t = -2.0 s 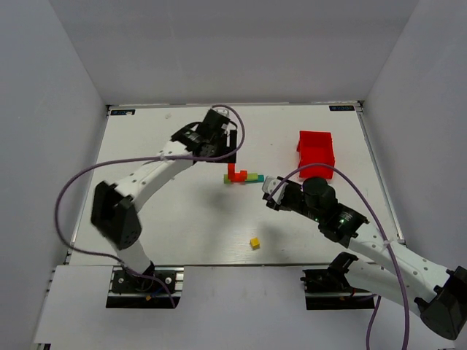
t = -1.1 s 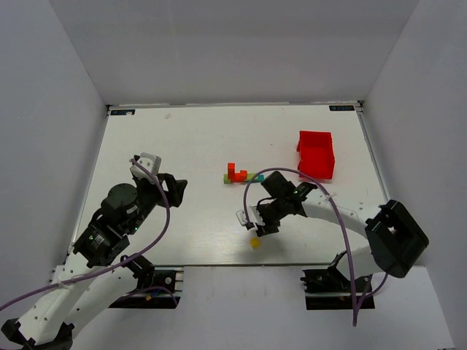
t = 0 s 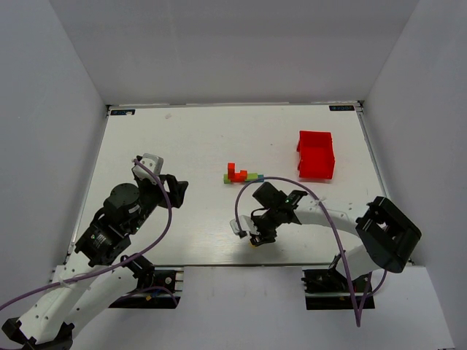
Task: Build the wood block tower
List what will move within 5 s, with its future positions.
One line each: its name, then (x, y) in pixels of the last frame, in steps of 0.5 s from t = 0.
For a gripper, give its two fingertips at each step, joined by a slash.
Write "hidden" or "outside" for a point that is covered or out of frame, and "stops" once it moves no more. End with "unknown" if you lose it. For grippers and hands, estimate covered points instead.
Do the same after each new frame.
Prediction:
yellow wooden cube: (255, 243) hidden hidden hidden hidden hidden hidden hidden hidden (243, 170) (243, 170)
robot's right gripper: (255, 246)/(250, 236) (253, 236)/(251, 230) (250, 193)/(250, 187) (250, 177)/(251, 171) (247, 170)/(248, 164) (243, 172)/(244, 167) stops

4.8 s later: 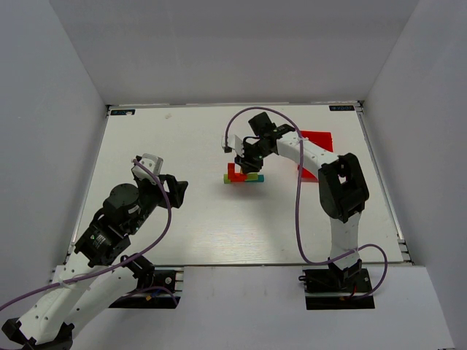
robot's left gripper: (167, 175)/(187, 181) (167, 175)/(187, 181) (167, 175)/(187, 181) (167, 175)/(187, 181) (167, 175)/(187, 181) (167, 175)/(187, 181) (167, 175)/(187, 181) (166, 175)/(189, 181) (174, 177)/(197, 187) (177, 177)/(200, 188) (179, 178)/(201, 189)
robot's right gripper: (244, 172)/(244, 167) (244, 173)/(244, 167) (244, 173)/(244, 168) (243, 173)/(243, 168) (243, 174)/(243, 167) (243, 180)/(243, 161) (249, 178)/(250, 158) (262, 175)/(269, 155) (275, 159)/(294, 144) (270, 172)/(287, 156) (259, 187)/(262, 171)

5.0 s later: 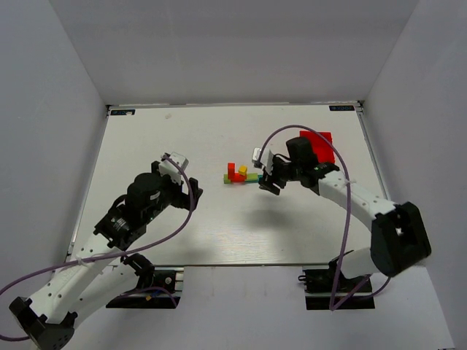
robot's right gripper: (259, 187)/(263, 171) (247, 181)/(249, 162) (245, 182)/(247, 163) (243, 178)/(247, 162) (243, 179)/(246, 165) (243, 176)/(246, 165) stops

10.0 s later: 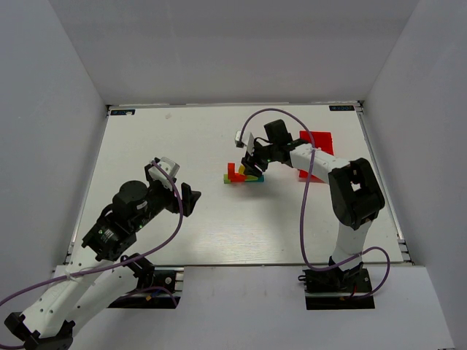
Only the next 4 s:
robot's right gripper: (244, 173)/(247, 161) (245, 173)/(248, 161) (245, 173)/(248, 161) (246, 173)/(249, 160) (246, 176)/(249, 162) (255, 179)/(260, 158) (270, 169)/(286, 152) (277, 179)/(295, 163) (282, 179)/(301, 164)

